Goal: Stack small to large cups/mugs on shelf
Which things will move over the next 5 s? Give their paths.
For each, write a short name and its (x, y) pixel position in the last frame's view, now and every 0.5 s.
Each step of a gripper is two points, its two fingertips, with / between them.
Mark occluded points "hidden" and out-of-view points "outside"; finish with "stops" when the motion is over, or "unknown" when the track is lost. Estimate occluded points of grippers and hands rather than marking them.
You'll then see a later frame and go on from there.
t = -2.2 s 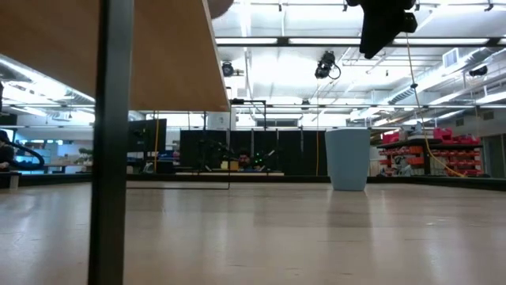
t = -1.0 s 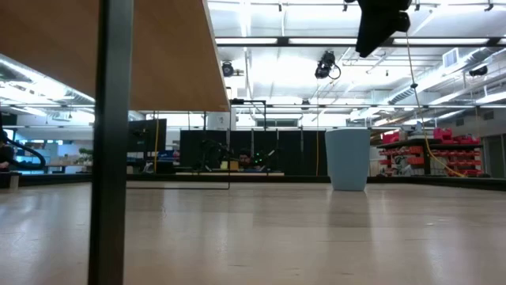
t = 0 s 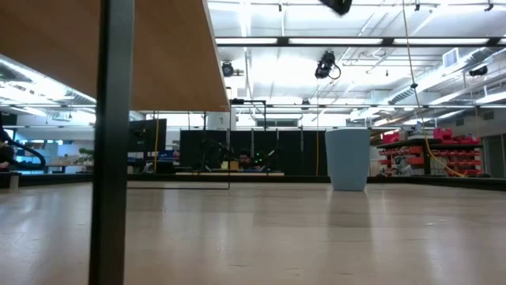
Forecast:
robot's left gripper: outside outside outside outside outside outside outside (87, 18)/(89, 17) (125, 23)/(125, 23) (143, 26)/(143, 25) (126, 17)/(126, 16)
robot's right gripper: outside outside/(212, 7) outside/(181, 12) outside/(181, 16) outside/(193, 10) outside outside (236, 1)/(239, 15) (235, 5)/(238, 19) (236, 4)/(239, 18) (238, 2)/(241, 16)

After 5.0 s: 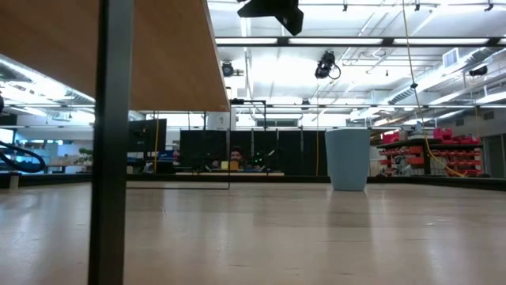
light blue plastic cup: (348, 158) (348, 158) (348, 158) (348, 158) (348, 158) (348, 158) (348, 158) (345, 134) (350, 104) (366, 72) (378, 55)
robot's left gripper: (126, 17)/(126, 16) (141, 13)/(142, 11) (104, 38)/(106, 37) (92, 43)/(93, 42) stops
robot's right gripper: (238, 2)/(241, 16) (238, 3)/(241, 17) (287, 40)/(291, 50) (343, 74)/(348, 78) (354, 121)/(361, 124) (350, 132)/(357, 134) (356, 145)/(363, 147) (356, 143)/(357, 143) (347, 56)/(348, 56) (381, 9)/(381, 9) (360, 52)/(360, 52)

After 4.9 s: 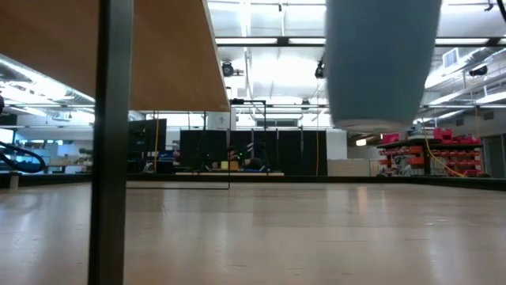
light blue plastic cup: (379, 46) (364, 90) (349, 117) (354, 117) (357, 109) (360, 92) (369, 25) hidden hidden hidden hidden
robot's right gripper: (367, 47)/(367, 47) (344, 70)/(344, 71) (337, 102)/(337, 103) (341, 95)/(341, 95) (339, 95)/(339, 96) (337, 99)/(337, 99) outside outside outside outside outside

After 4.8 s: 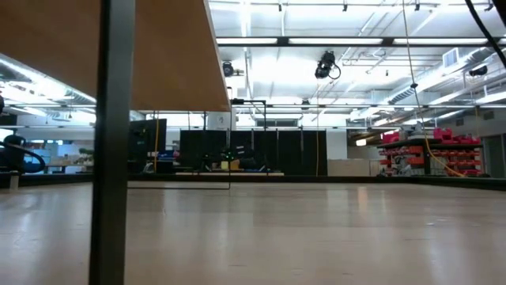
light blue plastic cup: hidden hidden hidden (220, 0) (259, 33) (361, 116) (484, 165) (495, 171) stops
robot's right gripper: outside outside outside outside outside outside outside/(395, 3) outside outside outside outside

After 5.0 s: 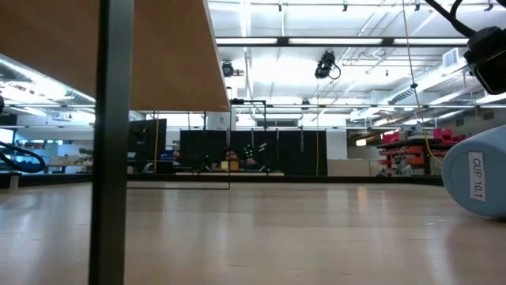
light blue plastic cup: (495, 171) (492, 170) (484, 168) (454, 141) (420, 108) (385, 74) (373, 118) (386, 142) (381, 140) (352, 125) (308, 112)
robot's left gripper: (95, 44)/(98, 42) (95, 44)/(98, 42) (95, 44)/(98, 42) (95, 44)/(98, 42) (95, 44)/(98, 42) (95, 44)/(98, 42) (95, 44)/(98, 42) (95, 44)/(98, 42) (95, 44)/(98, 42) (106, 55)/(109, 54) (145, 62)/(147, 60)
robot's right gripper: outside outside outside outside (438, 35)/(438, 36) (394, 39)/(394, 39) (385, 84)/(385, 84) (399, 109)/(399, 109) (400, 110)/(400, 110) (355, 92)/(355, 92) (312, 94)/(312, 94)

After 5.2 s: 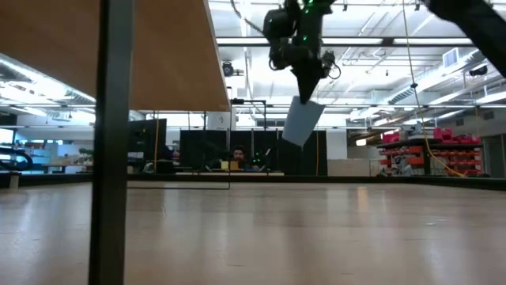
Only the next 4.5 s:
light blue plastic cup: (302, 121) (278, 144) (272, 158) (262, 160) (257, 162) (257, 162) (257, 162) (257, 162) (239, 161) (221, 160)
robot's left gripper: (151, 74)/(154, 72) (163, 84)/(165, 82) (162, 85)/(164, 84) (163, 85)/(165, 84) (164, 85)/(166, 83) (164, 84)/(167, 83) (164, 84)/(167, 83) (165, 83)/(168, 81) (168, 96)/(171, 95) (170, 98)/(173, 96)
robot's right gripper: (304, 103)/(304, 103) (282, 125)/(282, 125) (276, 141)/(276, 142) (262, 138)/(264, 140) (257, 121)/(259, 123) (292, 90)/(294, 92) (282, 127)/(282, 127) (277, 148)/(277, 148) (263, 153)/(263, 153) (230, 148)/(230, 148)

